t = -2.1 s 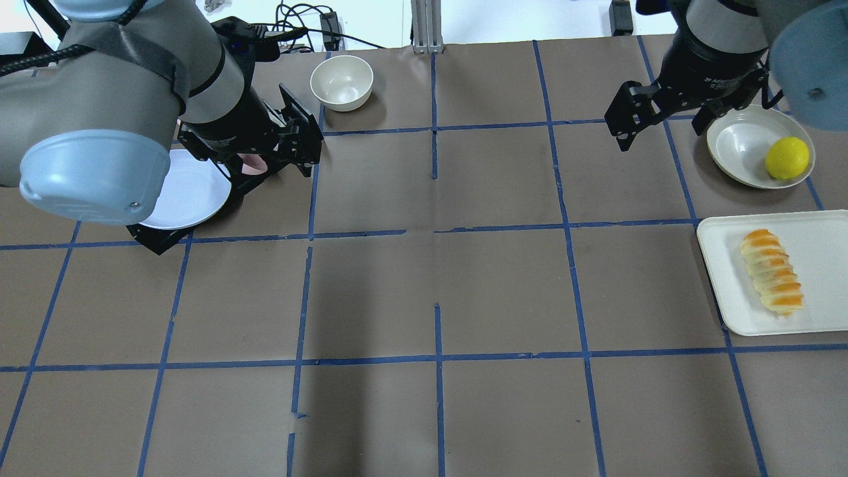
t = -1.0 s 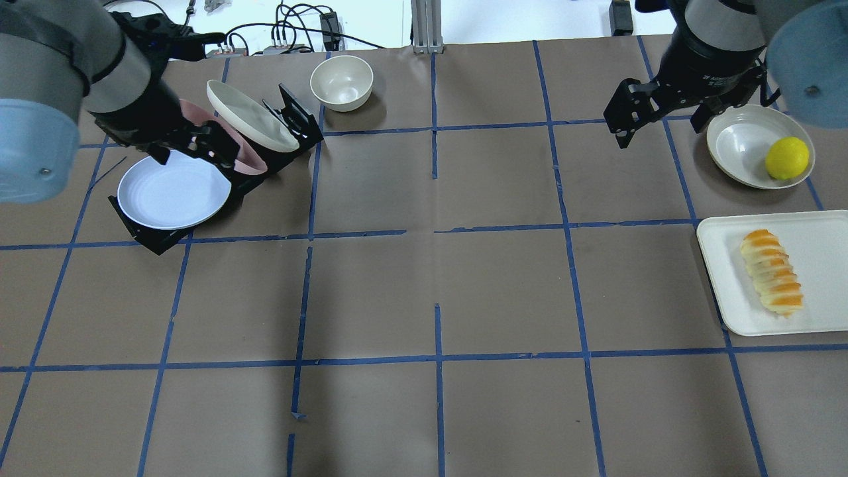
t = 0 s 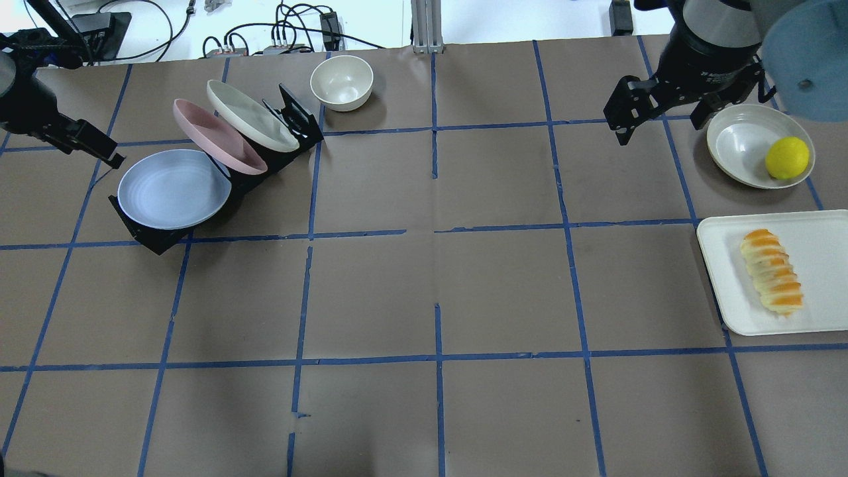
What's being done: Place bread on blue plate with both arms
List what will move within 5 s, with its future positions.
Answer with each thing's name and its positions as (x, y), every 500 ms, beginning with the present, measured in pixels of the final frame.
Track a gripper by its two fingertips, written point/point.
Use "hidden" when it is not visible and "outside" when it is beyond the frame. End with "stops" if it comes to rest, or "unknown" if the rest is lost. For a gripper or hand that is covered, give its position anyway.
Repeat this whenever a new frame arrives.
blue plate: (174, 188) (174, 188) (174, 188) (174, 188) (174, 188) (175, 188) (177, 188) (169, 184) (161, 186) (216, 184) (312, 189)
robot's left gripper: (76, 147)/(119, 160) (103, 131)/(140, 140) (127, 138)/(161, 146) (135, 150)/(169, 156) (136, 159)/(169, 165) (141, 165)/(166, 168) (150, 167)/(153, 167) (131, 161)/(133, 161) (115, 161)/(118, 161) (179, 165)/(182, 165) (296, 157)/(299, 156)
robot's right gripper: (622, 138)/(691, 124) (621, 137)/(690, 123) (620, 139)/(689, 125) (618, 142)/(685, 130) (620, 143)/(688, 130) (619, 145)/(686, 132) (652, 159)/(715, 141) (721, 191)/(778, 174) (777, 225)/(833, 213) (761, 251)/(813, 243) (755, 258)/(805, 251)

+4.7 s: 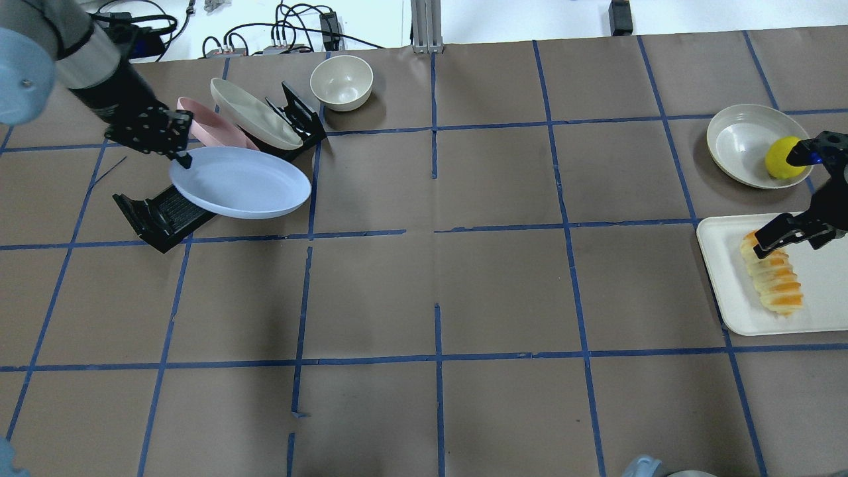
blue plate: (240, 183) (350, 193) (460, 203) (483, 236) (481, 250) stops
golden bread roll: (772, 272) (772, 272) (772, 272) (772, 272) (775, 272) (779, 244) (719, 225) (643, 233) (565, 248) (517, 257) (499, 261)
robot's left gripper: (222, 158)/(224, 158) (331, 165)/(334, 164) (413, 193)/(416, 192) (433, 219)/(446, 214) (378, 187)/(428, 179) (294, 146)/(346, 147) (214, 126)/(272, 128) (177, 124)/(239, 120) (182, 155)/(244, 150) (183, 158)/(245, 152) (186, 167)/(247, 162)
robot's right gripper: (757, 256)/(808, 248) (753, 258)/(802, 251) (749, 258)/(797, 251) (745, 259)/(791, 253) (761, 260)/(774, 257) (769, 232)/(776, 230) (719, 203)/(725, 202) (617, 213)/(623, 213) (555, 228)/(561, 228) (505, 230)/(511, 230) (489, 240)/(494, 240)

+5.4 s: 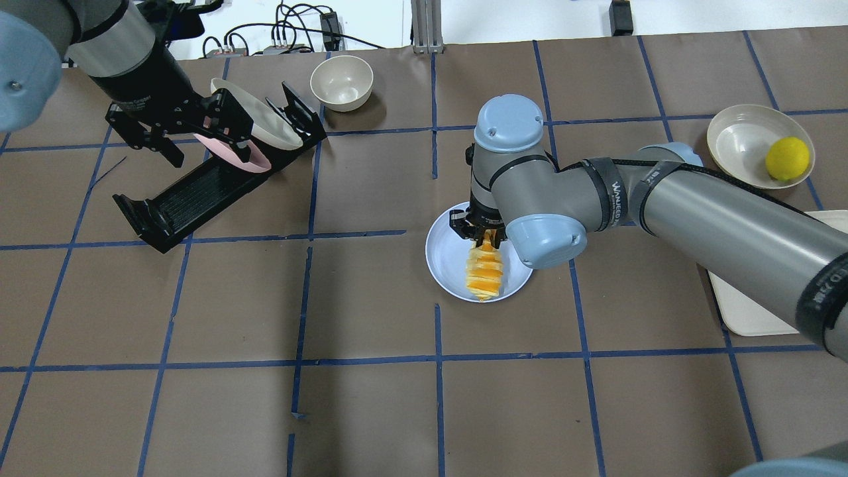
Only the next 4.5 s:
robot's left gripper: (185, 163)/(246, 158) (204, 153)/(264, 146) (301, 147)/(355, 142) (243, 144)/(299, 143) (204, 146)/(263, 145) (203, 145)/(262, 144) (194, 140)/(255, 141) (183, 138)/(246, 140) (188, 141)/(250, 142) (189, 144)/(251, 146)
robot's right gripper: (482, 243)/(494, 243) (464, 230)/(510, 232) (488, 200)/(536, 195) (513, 185)/(560, 178) (525, 188)/(575, 180) (589, 181)/(650, 169) (611, 204)/(683, 191) (623, 193)/(700, 179) stops

